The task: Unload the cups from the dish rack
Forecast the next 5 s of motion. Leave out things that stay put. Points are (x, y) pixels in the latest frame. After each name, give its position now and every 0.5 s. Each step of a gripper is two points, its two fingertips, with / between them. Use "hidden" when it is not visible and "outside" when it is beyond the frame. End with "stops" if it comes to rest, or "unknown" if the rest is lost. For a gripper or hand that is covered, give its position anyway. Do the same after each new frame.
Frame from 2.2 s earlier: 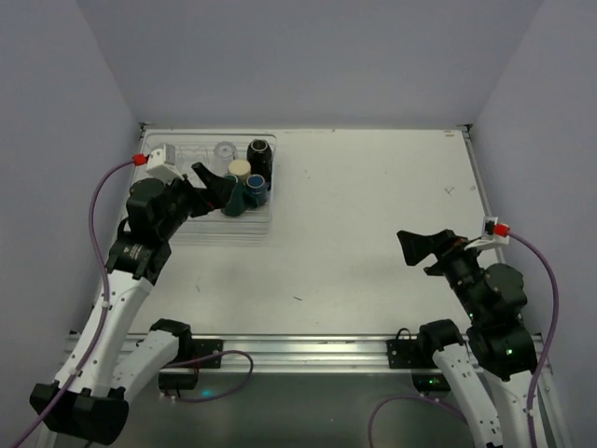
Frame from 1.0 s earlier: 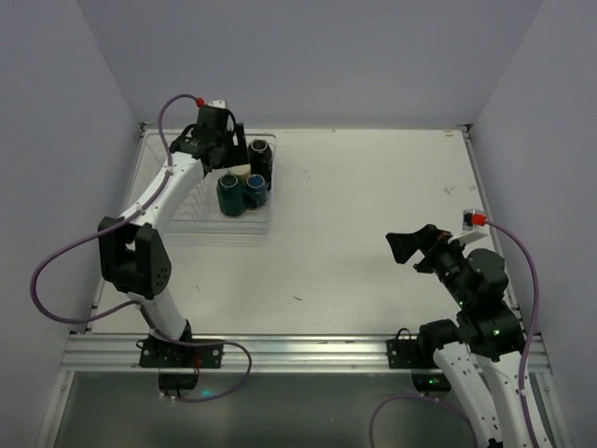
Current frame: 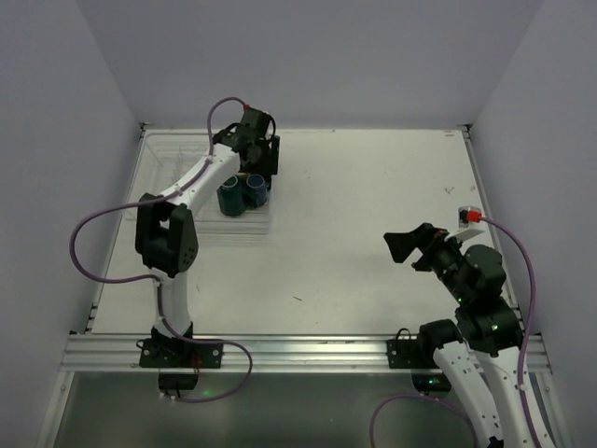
dark blue mug: (256, 190) (256, 191) (257, 191) (257, 191) (257, 191) (256, 191) (255, 193) (255, 193) (254, 192) (252, 189) (256, 173)
robot's left gripper: (247, 170)/(272, 171) (247, 179)/(271, 181) (239, 186)/(264, 187) (246, 183)/(270, 185) (245, 181)/(269, 183) (245, 182)/(269, 183) (244, 188)/(267, 189) (244, 191)/(267, 191) (246, 190)/(267, 191) (242, 186)/(263, 187) (236, 153)/(260, 152)
robot's right gripper: (387, 233)/(413, 238) (387, 233)/(413, 238) (385, 235)/(410, 239) (385, 236)/(410, 240) (385, 236)/(410, 240) (385, 236)/(410, 240) (385, 236)/(409, 240) (384, 236)/(409, 240) (384, 236)/(409, 240) (377, 237)/(401, 240) (362, 232)/(382, 234)

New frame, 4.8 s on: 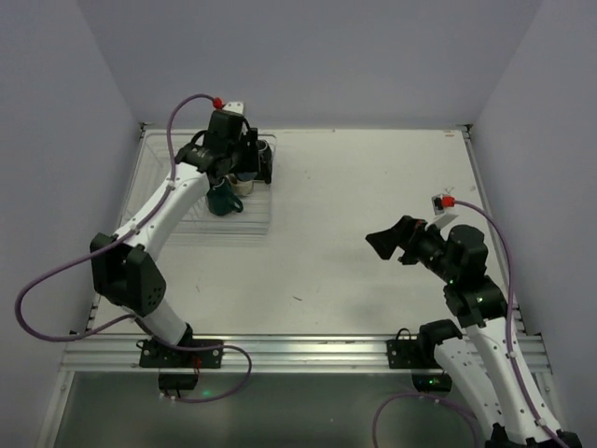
dark blue mug: (245, 167) (272, 183) (277, 210) (273, 214) (272, 216) (273, 213) (284, 200) (382, 203) (417, 228) (423, 233) (423, 235)
robot's left gripper: (233, 163)/(257, 163) (258, 179)/(276, 182) (273, 211)/(279, 208) (269, 216)/(271, 207) (270, 220)/(272, 209) (274, 220)/(274, 208) (274, 210)/(283, 195) (234, 189)/(261, 177) (234, 198)/(262, 187) (228, 203)/(258, 193) (221, 202)/(251, 192)
robot's right gripper: (368, 235)/(391, 237) (351, 231)/(363, 231) (340, 236)/(341, 230) (311, 226)/(312, 218) (288, 223)/(289, 215) (273, 226)/(273, 225) (277, 214)/(277, 213) (361, 196)/(363, 196) (409, 226)/(412, 227) stops

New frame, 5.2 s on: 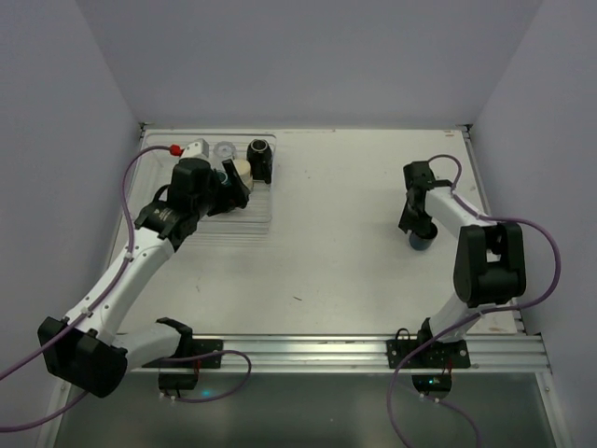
dark green mug: (222, 193) (222, 193) (222, 193) (222, 193) (222, 193) (222, 193) (221, 188) (230, 182) (262, 194) (274, 204) (283, 213)
robot's left gripper: (217, 201)/(248, 191) (204, 193)/(236, 182) (201, 184)/(231, 174) (204, 186)/(234, 178) (206, 193)/(236, 185) (209, 191)/(233, 185) (208, 188)/(232, 182) (209, 173)/(235, 165) (245, 192)/(262, 188) (265, 204)/(271, 205) (273, 208)/(277, 211)
robot's right gripper: (408, 231)/(417, 234) (402, 216)/(423, 222) (389, 219)/(412, 224) (386, 221)/(410, 226) (380, 226)/(404, 230) (376, 228)/(400, 232) (365, 232)/(389, 235) (341, 231)/(363, 232) (315, 226)/(330, 227) (310, 228)/(313, 226) (303, 221)/(300, 218)

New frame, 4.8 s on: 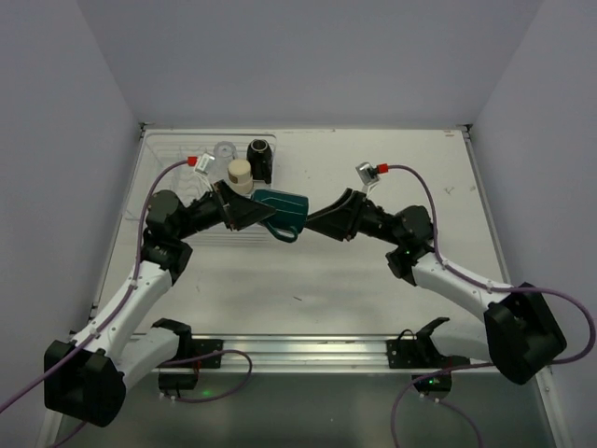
dark green mug: (281, 211) (287, 217) (288, 219) (336, 216) (376, 225) (389, 229) stops
robot's left gripper: (270, 207)/(275, 209) (279, 213)/(283, 214) (276, 205)/(284, 208) (235, 181)/(261, 175) (232, 197)/(260, 190) (232, 197)/(260, 190) (231, 197)/(259, 190) (232, 198)/(261, 192) (228, 172)/(260, 165) (219, 180)/(248, 175) (222, 178)/(250, 173)
robot's right gripper: (306, 222)/(304, 219) (298, 218)/(296, 216) (296, 219)/(296, 218) (326, 210)/(326, 210) (362, 227)/(363, 227) (377, 224)/(378, 224) (377, 227)/(378, 227) (373, 227)/(382, 228) (374, 210)/(392, 211) (387, 206)/(408, 208) (383, 221)/(403, 223)

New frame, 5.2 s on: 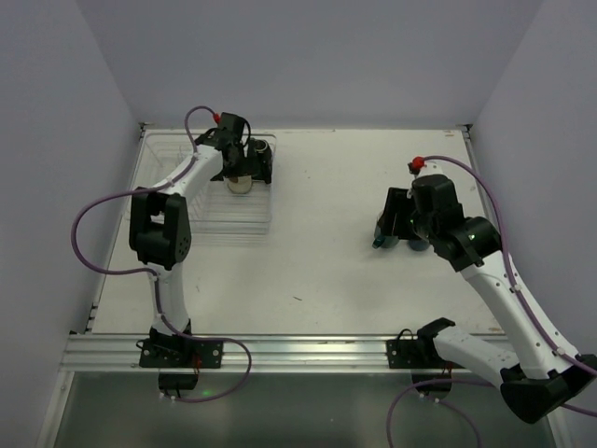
cream cup with brown band: (241, 177) (241, 177) (241, 177) (239, 178) (239, 184) (247, 207) (255, 246) (257, 261) stops
robot's left gripper: (226, 179)/(254, 174) (228, 175)/(255, 171) (226, 174)/(253, 170) (229, 173)/(249, 170) (221, 163)/(243, 158) (237, 221)/(254, 222) (241, 247)/(252, 253) (245, 259)/(254, 265) (246, 257)/(255, 264) stops
robot's right gripper: (381, 222)/(401, 223) (378, 226)/(398, 227) (378, 227)/(398, 228) (375, 229)/(395, 230) (356, 236)/(375, 238) (324, 250)/(338, 252) (303, 273)/(305, 273) (281, 273)/(279, 271) (281, 268)/(281, 266) (288, 272)/(288, 270) (278, 270)/(280, 268)

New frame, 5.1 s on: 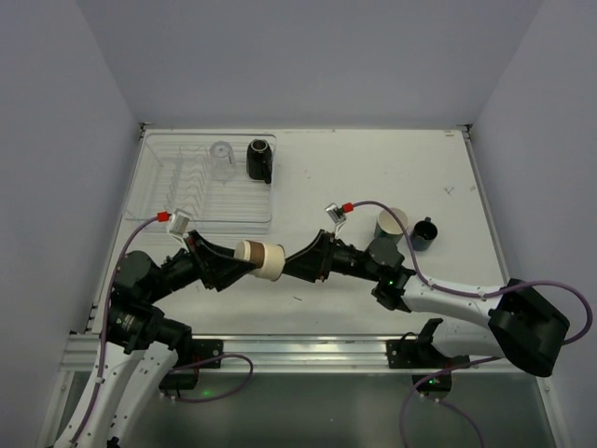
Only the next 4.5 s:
cream cup with brown band: (260, 259) (258, 253) (257, 251) (258, 247) (284, 232) (323, 225) (349, 233) stops
robot's left gripper: (248, 254)/(255, 262) (245, 246)/(252, 254) (245, 246)/(252, 255) (248, 249)/(254, 258) (208, 221)/(235, 214) (184, 222)/(216, 209) (191, 227)/(222, 216) (194, 225)/(226, 215) (197, 216)/(230, 208) (208, 193)/(241, 186)
robot's right gripper: (278, 268)/(279, 265) (295, 271)/(294, 266) (283, 265)/(280, 259) (269, 254)/(269, 254) (276, 214)/(276, 214) (328, 238)/(328, 238) (340, 233)/(340, 233) (336, 233)/(337, 233) (336, 235)/(337, 235) (331, 235)/(348, 233)

